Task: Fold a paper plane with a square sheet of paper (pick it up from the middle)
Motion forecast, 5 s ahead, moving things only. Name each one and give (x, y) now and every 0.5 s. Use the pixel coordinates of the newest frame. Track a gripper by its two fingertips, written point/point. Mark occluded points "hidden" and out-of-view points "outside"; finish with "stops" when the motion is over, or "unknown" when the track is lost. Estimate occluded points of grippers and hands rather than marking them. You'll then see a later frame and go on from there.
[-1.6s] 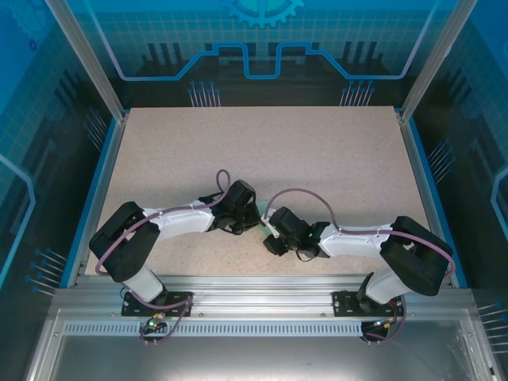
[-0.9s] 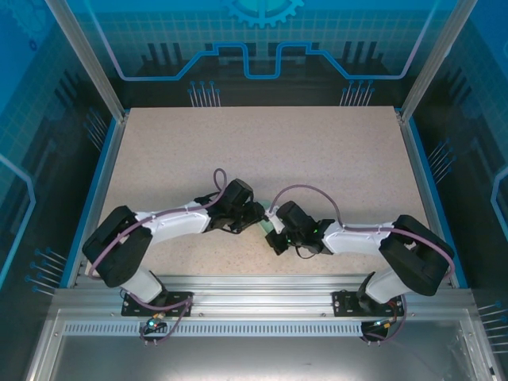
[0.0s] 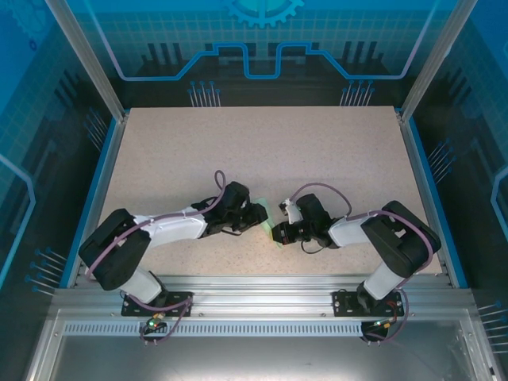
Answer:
robot's left gripper: (257, 221)/(265, 217) (263, 220)/(271, 216) (265, 219)/(272, 215) (265, 219)/(272, 216) (267, 219)/(274, 215) stops
robot's right gripper: (271, 235)/(271, 235) (271, 235)/(272, 234) (271, 234)/(274, 234) (276, 236)/(277, 236) (279, 236)/(279, 236) (278, 233)/(282, 233) (279, 234)/(281, 234) (280, 234)/(281, 234) (283, 229)/(285, 229) (273, 231)/(275, 232) (276, 238)/(278, 238)

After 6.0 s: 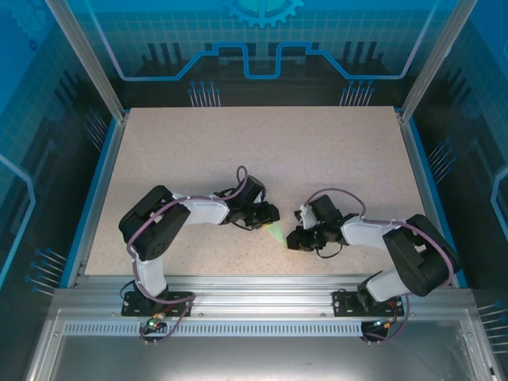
robot's left gripper: (271, 222)/(277, 219) (271, 221)/(278, 218) (271, 221)/(278, 218) (269, 208)/(281, 204) (270, 216)/(281, 211) (264, 215)/(276, 211) (257, 208)/(268, 204) (244, 200)/(255, 196) (250, 197)/(258, 194) (266, 219)/(272, 217) (265, 219)/(270, 218)
robot's right gripper: (287, 247)/(289, 247) (279, 232)/(282, 233) (277, 238)/(278, 238) (277, 238)/(278, 238) (276, 238)/(278, 238) (277, 238)/(278, 238) (277, 238)/(277, 238) (276, 238)/(277, 238) (276, 237)/(277, 238) (276, 237)/(277, 238) (282, 243)/(283, 243)

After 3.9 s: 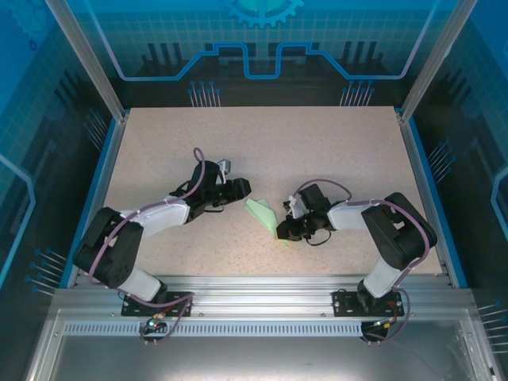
robot's left gripper: (240, 192)/(250, 188) (266, 219)/(273, 217) (265, 219)/(270, 218) (265, 219)/(270, 217) (256, 211)/(271, 206) (251, 222)/(269, 216) (253, 223)/(258, 221) (250, 228)/(251, 227) stops
robot's right gripper: (276, 237)/(277, 238) (276, 237)/(277, 237) (280, 241)/(281, 241) (288, 248)/(290, 249) (296, 237)/(302, 238) (292, 234)/(301, 235) (285, 230)/(294, 230) (270, 225)/(280, 224) (266, 229)/(276, 227) (264, 236)/(272, 233) (267, 234)/(272, 232)

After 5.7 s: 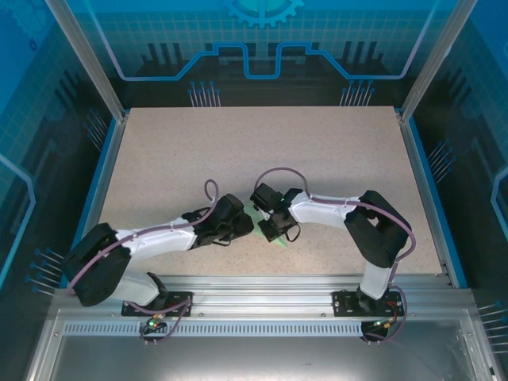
green folded paper plane: (263, 221) (282, 198) (280, 199) stops
robot's left gripper: (240, 228)/(249, 225) (224, 226)/(237, 220) (222, 226)/(236, 220) (221, 227)/(236, 221) (218, 226)/(235, 221) (198, 218)/(223, 211) (167, 206)/(195, 198) (148, 195)/(176, 185) (154, 193)/(182, 187) (161, 182)/(188, 180) (161, 180)/(188, 178)
robot's right gripper: (272, 232)/(272, 232) (286, 208)/(288, 207) (280, 214)/(283, 213) (280, 211)/(282, 211) (277, 205)/(286, 205) (306, 183)/(332, 182) (356, 198)/(386, 204) (338, 181)/(365, 182) (329, 180)/(356, 177) stops

